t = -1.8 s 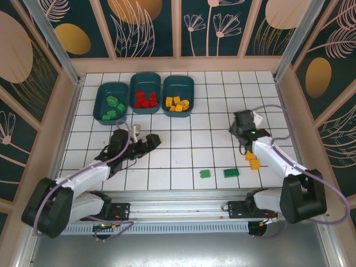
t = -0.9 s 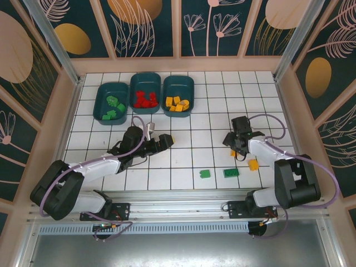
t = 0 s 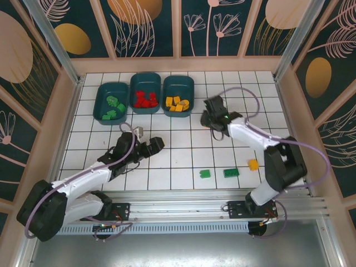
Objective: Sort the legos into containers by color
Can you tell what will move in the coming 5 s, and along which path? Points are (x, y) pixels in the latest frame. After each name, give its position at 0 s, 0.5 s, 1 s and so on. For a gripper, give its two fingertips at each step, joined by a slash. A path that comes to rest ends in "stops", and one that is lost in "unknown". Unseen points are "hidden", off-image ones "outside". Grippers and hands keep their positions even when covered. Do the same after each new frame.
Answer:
yellow lego brick: (206, 125) (195, 114) (184, 103) (178, 97) stops
robot's left gripper: (150, 149)/(163, 142) (144, 152)/(157, 147) (176, 148)/(190, 152) (204, 157)/(216, 170) (203, 165)/(211, 180) (204, 169)/(208, 179) (205, 170)/(207, 175) (194, 153)/(197, 157) (139, 108)/(143, 108) (101, 104)/(105, 103) (98, 110)/(113, 102)
robot's right gripper: (206, 119)/(210, 120) (175, 97)/(184, 98) (198, 99)/(210, 102) (234, 123)/(245, 129) (236, 125)/(247, 132) (236, 126)/(247, 133) (235, 126)/(246, 133) (234, 126)/(245, 133) (226, 128)/(236, 133) (221, 128)/(232, 133) (235, 136)/(246, 145)

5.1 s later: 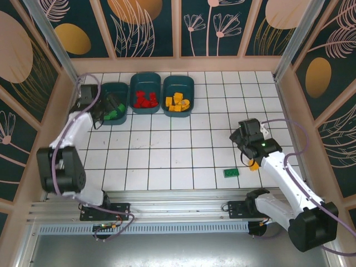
long dark green lego brick: (231, 173) (231, 173) (230, 174) (203, 150) (146, 119) (120, 111) (118, 112) (118, 114) stops
yellow lego brick: (253, 165) hidden hidden (253, 165) (253, 165) (253, 165) (253, 165) (253, 165) (253, 165) (252, 164) (246, 160)
robot's left gripper: (100, 113)/(114, 103) (114, 131)/(125, 120) (116, 129)/(126, 119) (111, 142)/(121, 128) (107, 167)/(115, 151) (117, 167)/(123, 152) (120, 164)/(127, 150) (122, 162)/(129, 148) (122, 153)/(129, 141) (130, 149)/(137, 140) (142, 151)/(152, 142)
robot's right gripper: (237, 137)/(248, 147) (232, 160)/(242, 172) (228, 168)/(235, 176) (215, 152)/(218, 156) (135, 110)/(139, 111) (119, 108)/(122, 108) (117, 110)/(121, 110) (113, 107)/(124, 106) (114, 92)/(126, 89) (233, 125)/(249, 135) (258, 151)/(267, 166)

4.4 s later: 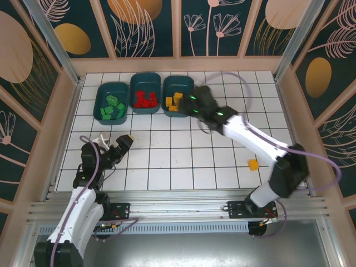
yellow lego brick: (253, 165) (247, 161) (241, 158) (235, 155) hidden hidden (183, 90) stops
robot's left gripper: (126, 148)/(133, 138) (138, 150)/(147, 141) (142, 148)/(153, 140) (142, 147)/(153, 139) (125, 130)/(138, 121) (88, 137)/(103, 125) (91, 137)/(108, 125) (89, 125)/(108, 115) (88, 137)/(109, 130) (89, 134)/(109, 128) (92, 122)/(112, 117)
robot's right gripper: (181, 103)/(197, 105) (261, 145)/(271, 160) (242, 154)/(251, 165) (231, 150)/(239, 160) (228, 144)/(232, 146) (181, 98)/(185, 99) (171, 93)/(182, 94) (193, 103)/(212, 101) (224, 120)/(244, 119) (233, 122)/(254, 121) (240, 124)/(260, 126)

